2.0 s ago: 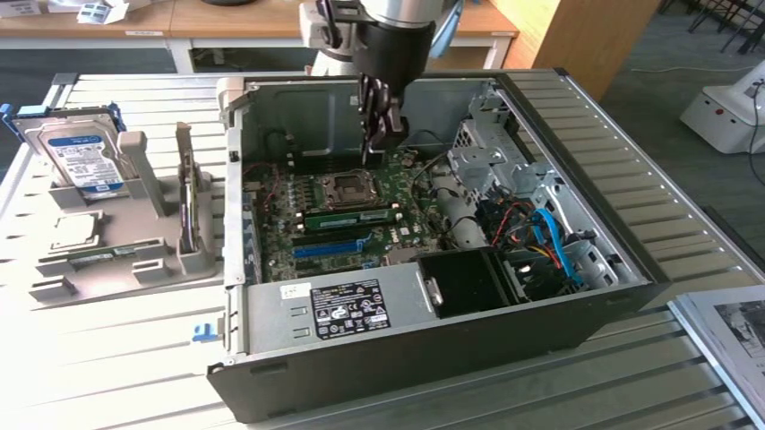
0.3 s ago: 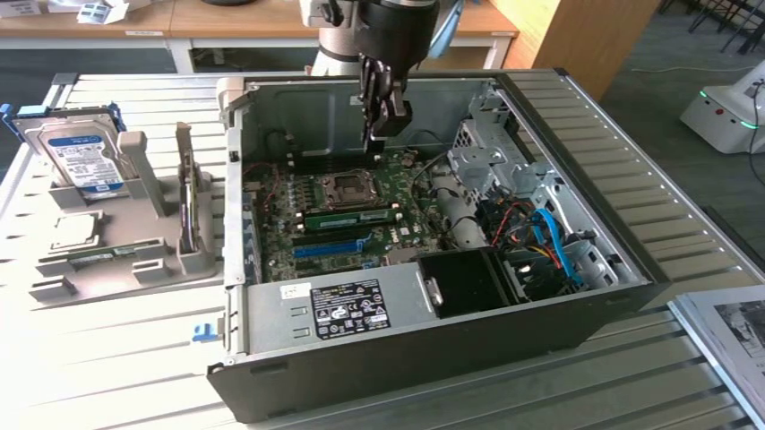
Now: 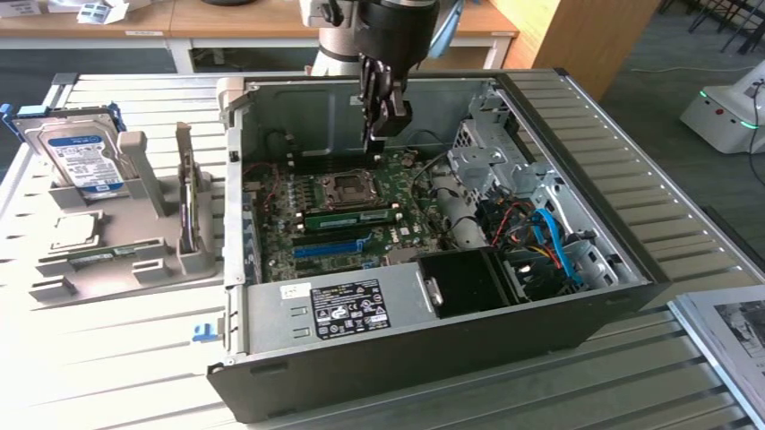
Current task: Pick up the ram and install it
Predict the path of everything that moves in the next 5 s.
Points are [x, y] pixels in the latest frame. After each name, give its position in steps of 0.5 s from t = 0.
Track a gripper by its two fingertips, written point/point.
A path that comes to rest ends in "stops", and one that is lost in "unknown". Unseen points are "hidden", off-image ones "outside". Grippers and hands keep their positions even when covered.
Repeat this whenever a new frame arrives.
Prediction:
black robot gripper: [365, 153]/[368, 146] [365, 153]/[368, 146] [365, 151]/[368, 146] [365, 150]/[368, 147] [365, 150]/[368, 147] [367, 150]/[371, 147] [371, 150]/[375, 147] [376, 149]/[379, 146] [380, 149]/[383, 146] [384, 149]/[387, 146] [389, 149]/[392, 146]

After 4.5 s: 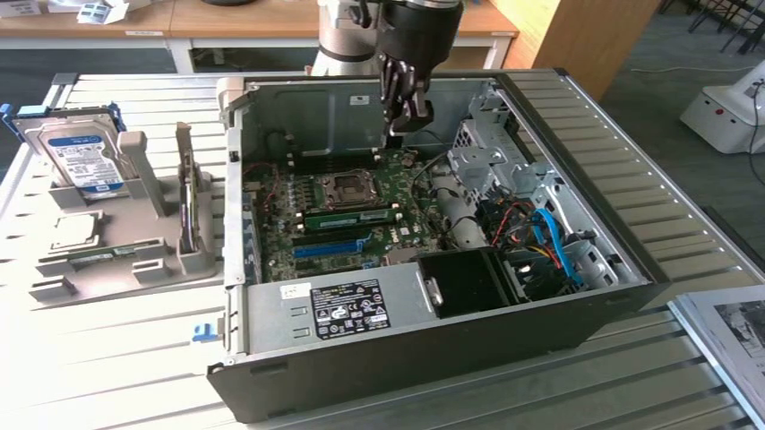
black robot gripper: [384, 149]/[387, 146] [389, 149]/[392, 146] [394, 149]/[398, 146] [399, 149]/[403, 146] [399, 150]/[403, 147] [399, 152]/[403, 148] [399, 153]/[403, 149] [399, 158]/[402, 154] [398, 163]/[402, 159] [398, 167]/[401, 164] [397, 172]/[401, 169]

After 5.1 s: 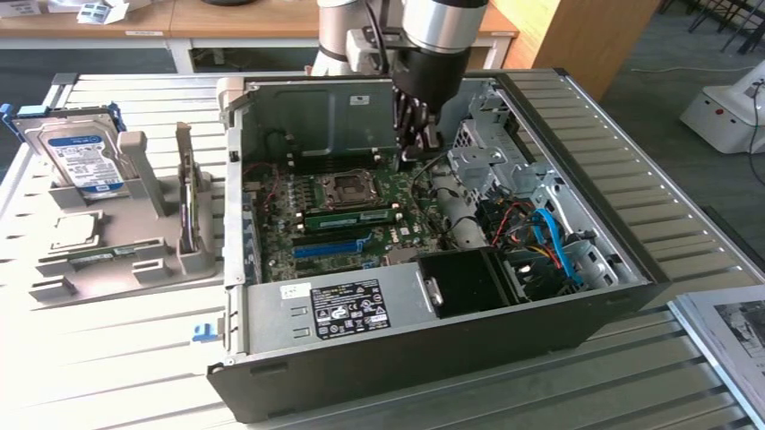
black robot gripper: [397, 173]/[400, 170] [396, 177]/[400, 173] [396, 181]/[400, 177] [396, 184]/[399, 181] [395, 188]/[399, 184] [395, 192]/[398, 188] [394, 195]/[398, 192] [393, 198]/[397, 195] [392, 201]/[396, 197] stops

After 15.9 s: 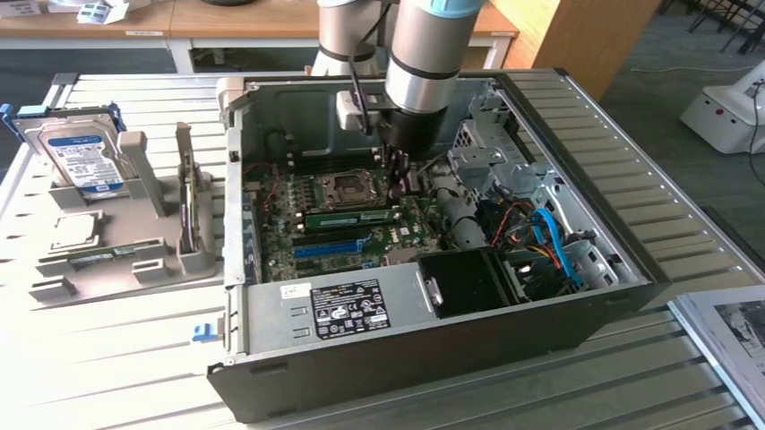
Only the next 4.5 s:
black robot gripper: [386, 207]/[390, 203] [379, 207]/[383, 203] [372, 207]/[376, 203] [364, 208]/[368, 204] [357, 209]/[360, 205] [348, 210]/[352, 206] [341, 210]/[344, 207] [335, 211]/[338, 208] stops

